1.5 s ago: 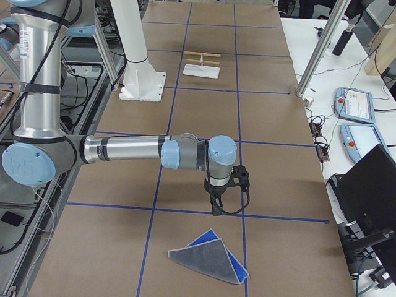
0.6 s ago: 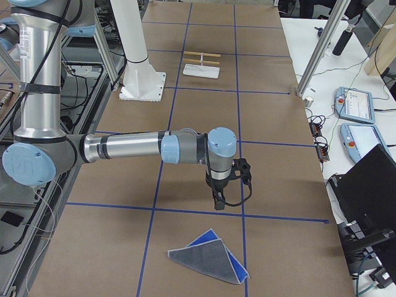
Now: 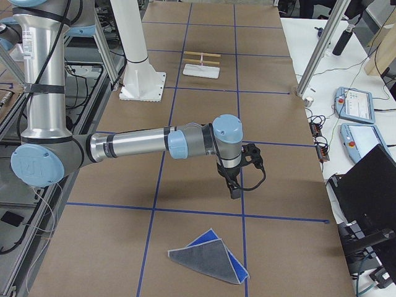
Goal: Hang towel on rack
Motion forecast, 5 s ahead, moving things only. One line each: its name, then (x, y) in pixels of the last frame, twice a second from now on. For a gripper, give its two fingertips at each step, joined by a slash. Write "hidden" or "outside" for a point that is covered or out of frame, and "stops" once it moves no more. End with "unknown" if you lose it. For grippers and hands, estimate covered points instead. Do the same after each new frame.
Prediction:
grey and blue towel: (212, 257) (212, 257) (212, 257) (212, 257) (212, 257) (212, 257) (212, 257) (212, 257) (212, 257) (214, 257) (228, 257)
robot's right gripper: (226, 177)/(234, 197) (225, 198)/(233, 219) (228, 225)/(236, 248) (228, 247)/(236, 271) (226, 263)/(234, 288) (227, 265)/(236, 290) (224, 266)/(231, 289) (223, 268)/(228, 287) (223, 273)/(227, 283) (225, 277)/(225, 279) (241, 266)/(241, 267)

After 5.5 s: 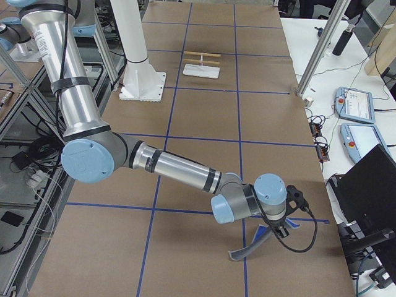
grey and blue towel: (260, 239) (264, 178) (258, 134) (248, 102) (238, 80) (230, 71) (225, 66) (224, 66) stops
robot's left gripper: outside outside outside (245, 4)/(246, 6) (240, 21)/(247, 21) (231, 36)/(239, 35) (227, 42)/(235, 41) (225, 46)/(232, 46) (225, 48)/(230, 48) stops
robot's right gripper: (274, 228)/(274, 229) (281, 158)/(282, 158) (266, 106)/(266, 106) (251, 77)/(251, 78) (240, 64)/(240, 64) (231, 56)/(231, 56) (228, 51)/(228, 51) (227, 50)/(227, 50) stops

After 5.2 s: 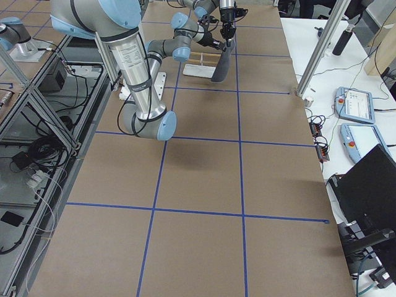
grey and blue towel: (222, 63) (223, 62) (218, 61) (212, 61) (209, 61) stops
robot's left gripper: (228, 48)/(228, 48) (228, 44)/(228, 44) (223, 40)/(223, 40) (212, 46)/(212, 46) (208, 44)/(208, 44) (210, 44)/(210, 44) (212, 48)/(212, 48) (215, 48)/(214, 50) (226, 37)/(223, 41) (236, 15)/(232, 21) outside
robot's right gripper: (219, 49)/(225, 50) (217, 54)/(227, 58) (230, 71)/(239, 79) (248, 95)/(256, 106) (262, 122)/(272, 136) (264, 139)/(276, 155) (265, 144)/(276, 160) (262, 149)/(273, 165) (249, 169)/(257, 187) (240, 182)/(245, 202) (239, 183)/(244, 204)

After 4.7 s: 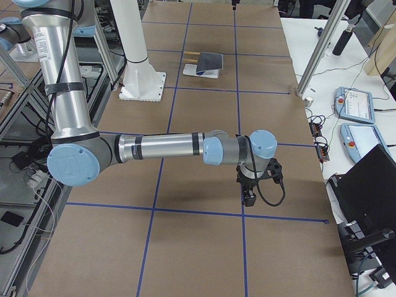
robot's left gripper: (237, 3)/(234, 10) outside outside outside outside outside outside outside outside outside outside
robot's right gripper: (239, 182)/(244, 203) (239, 184)/(245, 205) (240, 185)/(246, 206) (241, 186)/(247, 206) (241, 186)/(246, 207) (240, 186)/(246, 207) (240, 187)/(246, 207) (240, 187)/(245, 208) (239, 188)/(245, 208) (237, 189)/(243, 210) (235, 191)/(240, 212)

